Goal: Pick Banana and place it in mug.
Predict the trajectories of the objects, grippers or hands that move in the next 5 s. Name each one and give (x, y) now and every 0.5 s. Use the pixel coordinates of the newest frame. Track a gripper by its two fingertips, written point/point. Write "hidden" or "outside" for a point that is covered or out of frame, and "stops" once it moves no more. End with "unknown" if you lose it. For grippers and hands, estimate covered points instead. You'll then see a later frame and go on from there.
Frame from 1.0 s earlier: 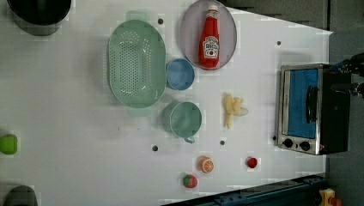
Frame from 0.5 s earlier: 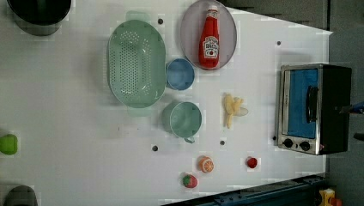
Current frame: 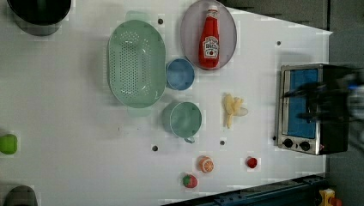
peeled toy banana: (234, 108) (234, 108) (234, 108) (232, 108) (247, 106) (267, 104) (275, 109) (240, 128) (208, 121) (188, 119) (179, 118)
black robot gripper: (283, 96)/(297, 116) (233, 116)/(250, 124) (226, 106)/(234, 109) (226, 108)/(232, 109) (241, 107)/(247, 108) (261, 104)/(267, 105) (268, 107)/(275, 109) (235, 128)/(241, 129) (201, 120)/(208, 122) (192, 124)/(198, 125) (196, 115)/(204, 118)

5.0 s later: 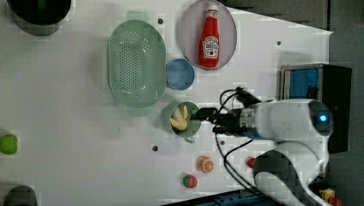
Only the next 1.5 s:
black robot gripper: (191, 117)/(198, 118) (260, 89)/(273, 108) outside outside

